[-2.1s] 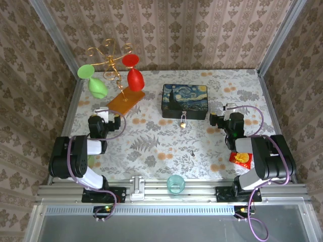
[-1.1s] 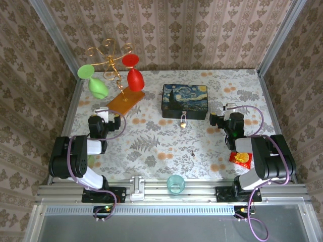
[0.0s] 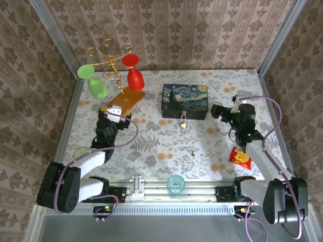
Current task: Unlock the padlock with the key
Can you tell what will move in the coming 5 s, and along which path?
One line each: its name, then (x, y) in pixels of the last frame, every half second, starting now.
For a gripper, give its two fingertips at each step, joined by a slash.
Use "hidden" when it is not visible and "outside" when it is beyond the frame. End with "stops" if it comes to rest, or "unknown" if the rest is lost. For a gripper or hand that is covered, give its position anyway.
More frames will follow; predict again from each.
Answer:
robot's left gripper: (108, 107)/(126, 111) (139, 108)/(155, 114) (158, 125)/(172, 132) (162, 129)/(174, 134) (163, 130)/(175, 134) (164, 131)/(176, 135) (172, 130)/(179, 129) (174, 130)/(179, 127) (177, 131)/(179, 129) (178, 132)/(178, 132) (176, 129)/(176, 129)
robot's right gripper: (215, 105)/(232, 108) (195, 131)/(208, 131) (190, 152)/(199, 151) (192, 154)/(197, 154) (193, 154)/(196, 154) (194, 154)/(194, 154) (193, 147)/(193, 146) (182, 143)/(182, 142) (179, 138)/(179, 138) (179, 137)/(179, 137) (173, 144)/(187, 128)

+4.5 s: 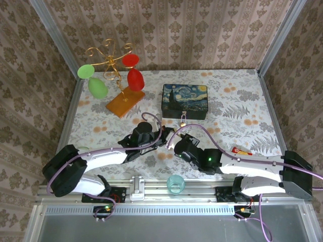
robot's left gripper: (178, 132)/(178, 132) (176, 129)/(176, 129) (177, 126)/(177, 126) (179, 127)/(179, 127) (179, 128)/(179, 128) (179, 125)/(179, 125) stops
robot's right gripper: (179, 137)/(179, 137) (174, 144)/(188, 128) (187, 136)/(196, 130) (182, 135)/(185, 131) (181, 131)/(182, 128) stops

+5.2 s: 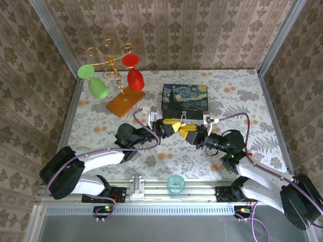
robot's left gripper: (180, 123)/(180, 123) (180, 123)/(180, 123) (172, 113)/(175, 121) (173, 118)/(182, 119) (176, 125)/(186, 128) (181, 121)/(188, 124) (183, 121)/(187, 122) (184, 122)/(186, 122) (185, 121)/(186, 121) (183, 121)/(188, 122) (184, 122)/(190, 122)
robot's right gripper: (180, 131)/(180, 129) (180, 130)/(180, 129) (181, 133)/(181, 133) (196, 136)/(196, 136) (200, 135)/(200, 135) (201, 135)/(201, 135) (201, 136)/(201, 136) (200, 136)/(200, 136) stops

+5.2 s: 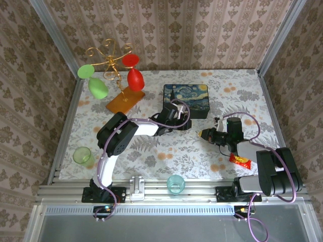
small silver key: (197, 133) (197, 133) (197, 134) (197, 134) (201, 134) (200, 129) (197, 125) (195, 122) (194, 121) (194, 119) (193, 118)
brass padlock: hidden hidden hidden (188, 120) (189, 120) (189, 118) (189, 116) (189, 115) stops
Starry Night tin box: (186, 101) (186, 101) (186, 101) (186, 101) (186, 101) (186, 99) (185, 96) (184, 95) (183, 94) stops
robot's left gripper: (186, 123)/(191, 124) (187, 123)/(190, 124) (186, 123)/(191, 123) (188, 123)/(190, 123) (189, 122)/(190, 122) (189, 119)/(190, 118) (189, 117)/(190, 117) (189, 116)/(190, 115) stops
robot's right gripper: (199, 133)/(199, 134) (200, 134)/(200, 134) (200, 134)/(200, 134) (200, 134)/(201, 134) (202, 134)/(202, 134) (201, 129)/(201, 129) (198, 125)/(198, 125) (196, 122)/(196, 122) (196, 122)/(196, 122) (197, 120)/(197, 120) (196, 119)/(196, 119)

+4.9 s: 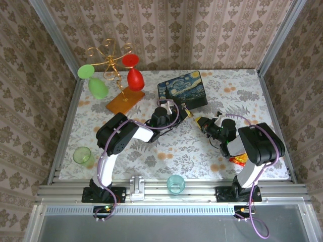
small silver key: (193, 118) (193, 117) (193, 117) (193, 122) (194, 126) (194, 128) (193, 129) hidden hidden (192, 129) (192, 127)
brass padlock: (188, 113) (188, 112) (188, 112) (189, 117) (190, 122) stops
Starry Night tin box: (182, 92) (182, 91) (183, 92) (187, 98) (190, 103) stops
robot's left gripper: (189, 113)/(189, 113) (189, 113)/(189, 113) (189, 113)/(189, 113) (190, 114)/(190, 113) (190, 123)/(191, 122) (191, 124)/(191, 123) (190, 124)/(191, 124) (190, 124)/(191, 124) stops
robot's right gripper: (196, 119)/(196, 119) (196, 118)/(196, 118) (195, 117)/(195, 118) (194, 117)/(195, 117) (195, 126)/(195, 127) (195, 126)/(198, 130) (194, 133)/(198, 134) (190, 133)/(193, 133) (194, 132)/(194, 132) (193, 132)/(194, 132) (190, 130)/(191, 130)

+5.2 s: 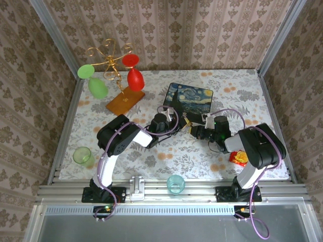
Starry Night tin box: (188, 103) (187, 104) (187, 105) (187, 105) (186, 105) (185, 105) (182, 106) (181, 106) stops
robot's left gripper: (188, 122)/(188, 122) (188, 125)/(188, 125) (187, 125)/(188, 125) (186, 125)/(187, 125) (186, 125)/(186, 125) (184, 126)/(185, 125) (176, 127)/(179, 126) (174, 127)/(177, 126) (173, 128)/(176, 128) (169, 123)/(173, 123) (165, 121)/(168, 121)
robot's right gripper: (189, 129)/(190, 129) (196, 128)/(198, 129) (188, 130)/(194, 129) (187, 133)/(192, 132) (190, 132)/(190, 132) (189, 132)/(190, 132) (190, 130)/(190, 130) (188, 132)/(188, 132) (188, 133)/(192, 134) (183, 131)/(192, 127) (177, 130)/(187, 125)

